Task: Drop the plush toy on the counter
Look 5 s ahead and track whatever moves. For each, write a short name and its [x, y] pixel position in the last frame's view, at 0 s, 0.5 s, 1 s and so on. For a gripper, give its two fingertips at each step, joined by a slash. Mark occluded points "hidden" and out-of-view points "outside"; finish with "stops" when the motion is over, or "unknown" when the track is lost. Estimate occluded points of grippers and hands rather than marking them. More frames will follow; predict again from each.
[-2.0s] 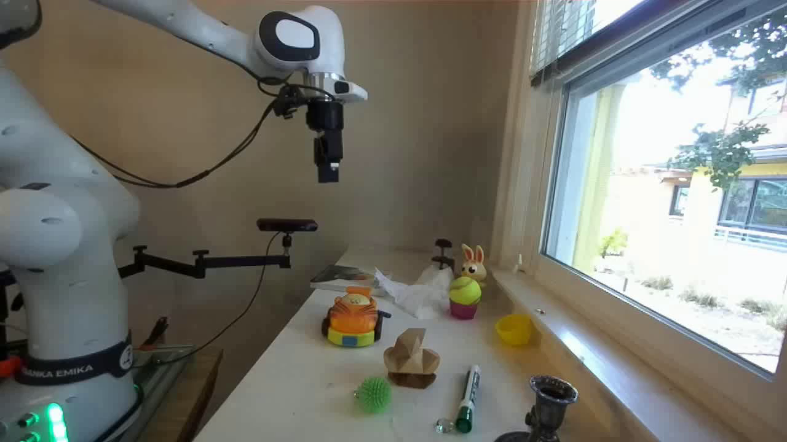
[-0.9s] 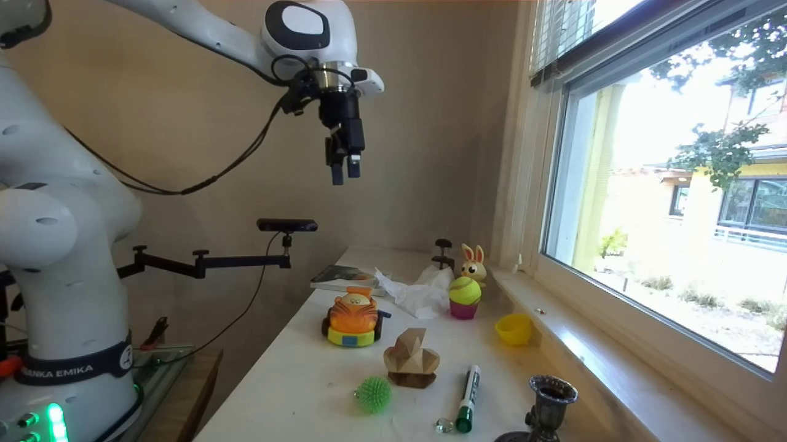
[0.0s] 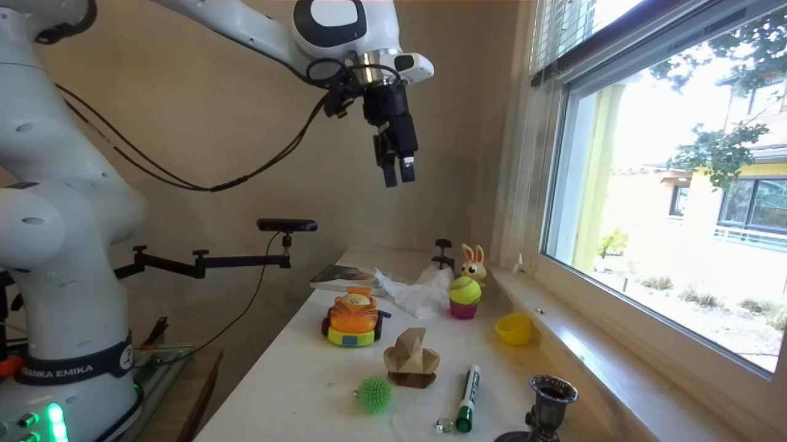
gripper: [409, 181]/[394, 187] [429, 197]/[407, 200] [451, 222]/[423, 217] [449, 241]/[419, 232] [453, 255]/[421, 244] [465, 261]/[429, 254] [476, 266]/[439, 260] [477, 266]/[441, 259] [484, 272]/[447, 265] [487, 272]/[451, 265] [489, 276]/[453, 270]

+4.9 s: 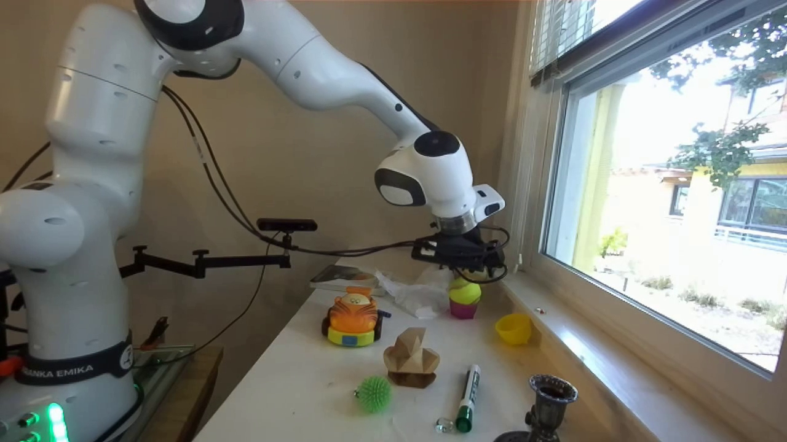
yellow plush dog toy: [472, 270] [472, 270] [471, 270] [468, 265] [461, 248] [453, 223] [437, 217] [415, 229] [393, 240] [425, 267] [452, 285]
gripper: [489, 276]/[453, 269] [490, 275]/[455, 270] [484, 276]/[464, 273] [479, 267]/[465, 266] [475, 244]/[463, 244] [465, 217]/[452, 218] [444, 203]/[429, 204] [407, 221]/[390, 219] [406, 233]/[387, 230] [442, 257]/[420, 257] [469, 273]/[449, 275]

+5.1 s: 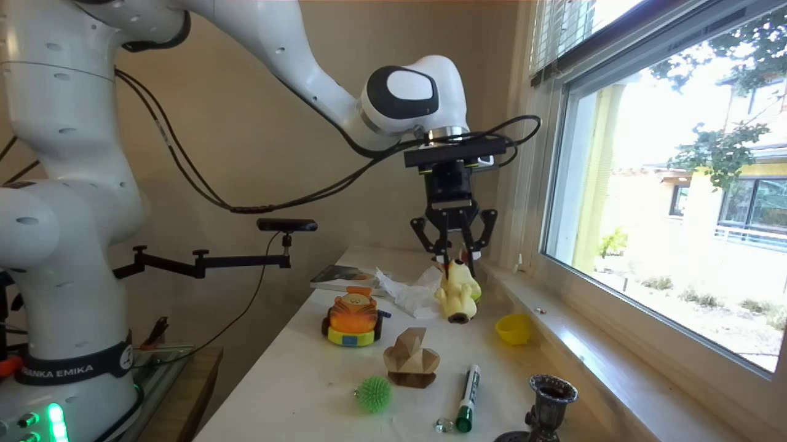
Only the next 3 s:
yellow plush dog toy: [459, 289] [459, 298] [457, 307] [447, 306] [440, 309] stops
gripper: [471, 277]/[451, 279] [483, 287]/[464, 290] [469, 297]/[452, 299] [462, 299]/[440, 300] [466, 294]/[421, 295] [460, 274]/[416, 274] [465, 197]/[425, 201]

